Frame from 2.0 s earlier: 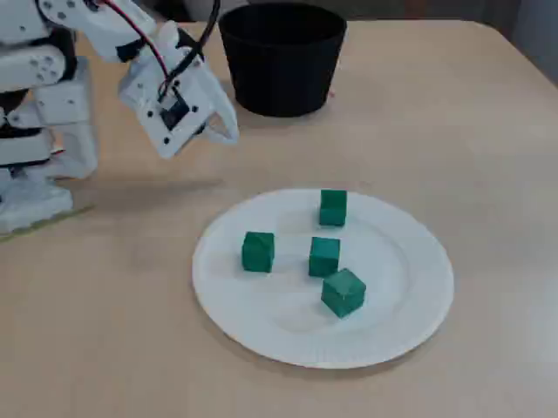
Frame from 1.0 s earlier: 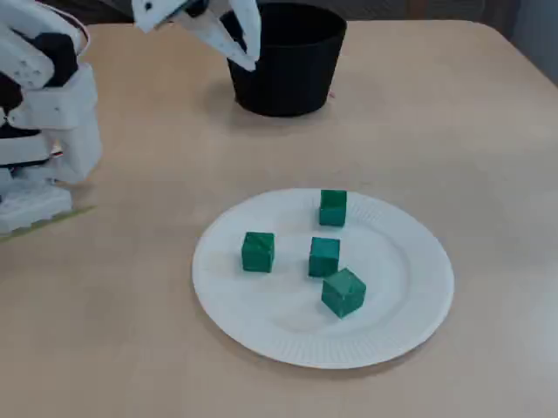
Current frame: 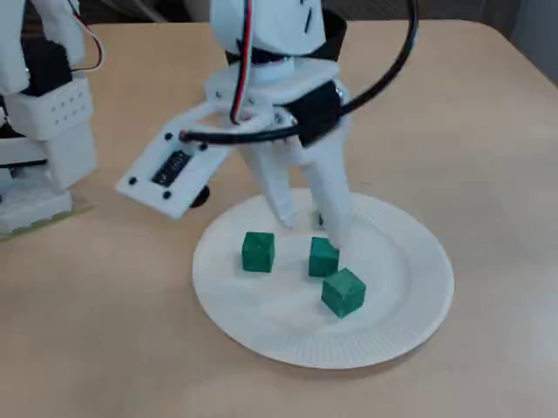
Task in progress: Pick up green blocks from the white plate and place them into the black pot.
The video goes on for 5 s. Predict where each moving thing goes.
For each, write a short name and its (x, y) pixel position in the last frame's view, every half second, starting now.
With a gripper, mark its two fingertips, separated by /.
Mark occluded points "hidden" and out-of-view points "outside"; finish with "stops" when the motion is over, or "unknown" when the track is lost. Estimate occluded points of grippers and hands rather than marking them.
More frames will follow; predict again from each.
green cube: (344, 293) (344, 293) (344, 293) (347, 296) (393, 114) (375, 29) (313, 10) hidden hidden hidden hidden
gripper: (293, 228)/(335, 245) (312, 256)/(360, 285) (328, 278)/(371, 305) (337, 301)/(354, 313) (427, 178)/(451, 176) outside (295, 5)/outside (282, 21)/outside (287, 62)/(287, 62) (291, 147)/(292, 147) (304, 179)/(364, 174)

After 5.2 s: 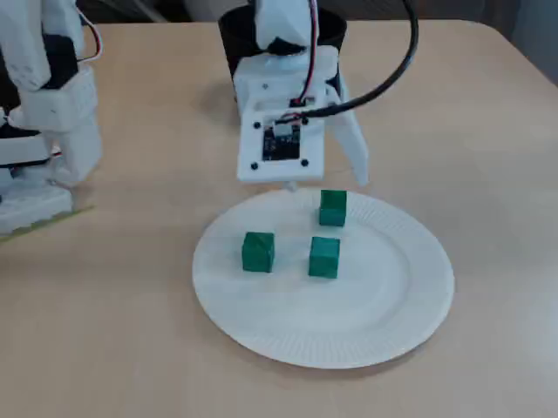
gripper: (299, 191)/(361, 189) (316, 205)/(373, 203) (324, 224)/(380, 224) (332, 227)/(351, 227) (403, 82)/(423, 69) outside (303, 17)/outside (303, 18)/(305, 16) (325, 99)/(325, 99) (263, 167)/(263, 167) (267, 190)/(267, 190)

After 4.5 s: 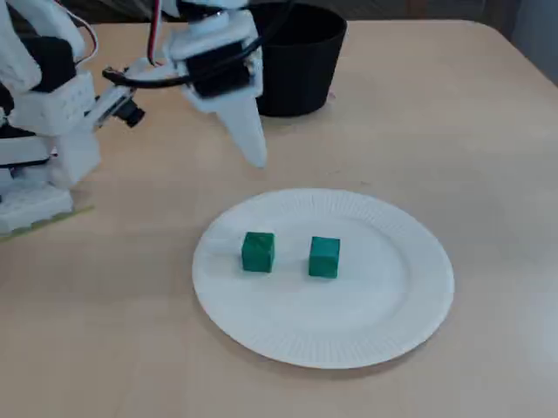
green cube: (258, 252) (258, 252) (258, 252) (258, 252) (258, 252) (258, 252) (258, 252) (254, 251) (237, 249) (220, 247) (222, 252)
gripper: (263, 167)/(263, 167) (267, 190)/(267, 190) (281, 208)/(281, 208) (283, 217)/(282, 221) (305, 232)/(306, 232) (315, 243)/(360, 249) (311, 251)/(358, 261) (294, 232)/(339, 243) (275, 233)/(315, 246) (264, 250)/(268, 251) (282, 237)/(282, 237)

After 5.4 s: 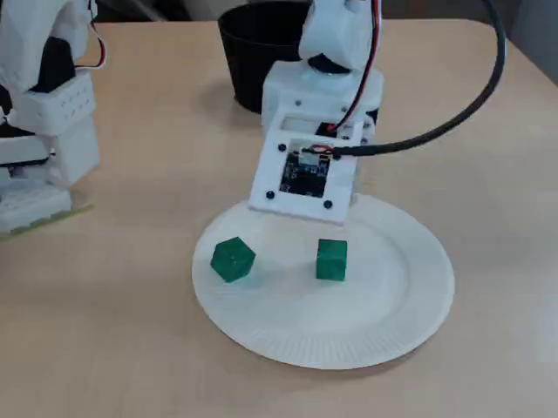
green cube: (331, 259) (331, 259) (331, 259) hidden (299, 250) hidden (428, 5) (366, 3) hidden hidden hidden
gripper: (298, 214)/(327, 220) (280, 222)/(357, 242) (267, 244)/(326, 265) (273, 250)/(296, 259) (264, 226)/(331, 249) (259, 242)/(279, 250) (360, 171)/(384, 170) outside (306, 19)/(316, 6) (295, 26)/(318, 1) (308, 146)/(308, 146)

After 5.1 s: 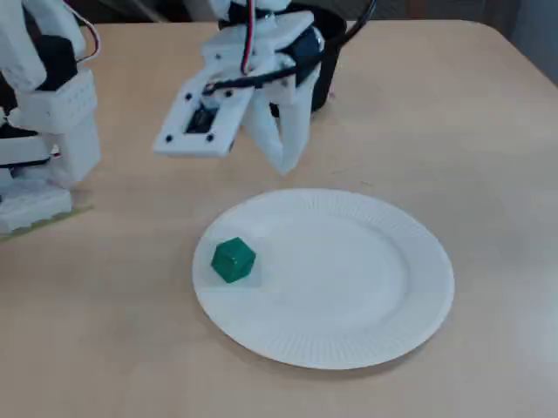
green cube: (233, 259) (233, 259) (233, 259) (233, 259) (236, 262) (321, 165) (406, 68) hidden hidden hidden hidden
gripper: (292, 171)/(292, 171) (223, 206)/(223, 206) (197, 216)/(245, 260) (191, 222)/(243, 273) (209, 247)/(250, 285) (250, 263)/(267, 273) (413, 23)/(430, 6) outside outside (292, 3)/outside outside

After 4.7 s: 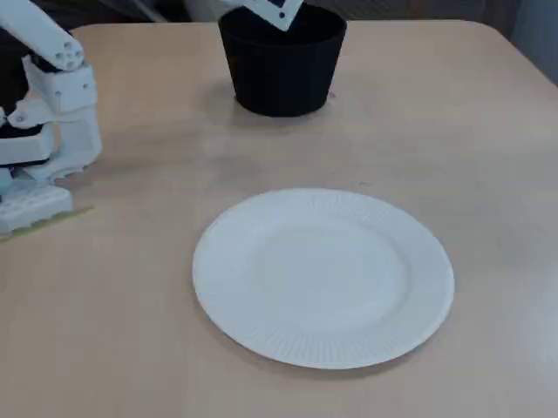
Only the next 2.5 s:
gripper: outside outside (259, 52)/(259, 52) (238, 119)/(238, 119) (228, 147)/(228, 147) (229, 147)/(229, 147)

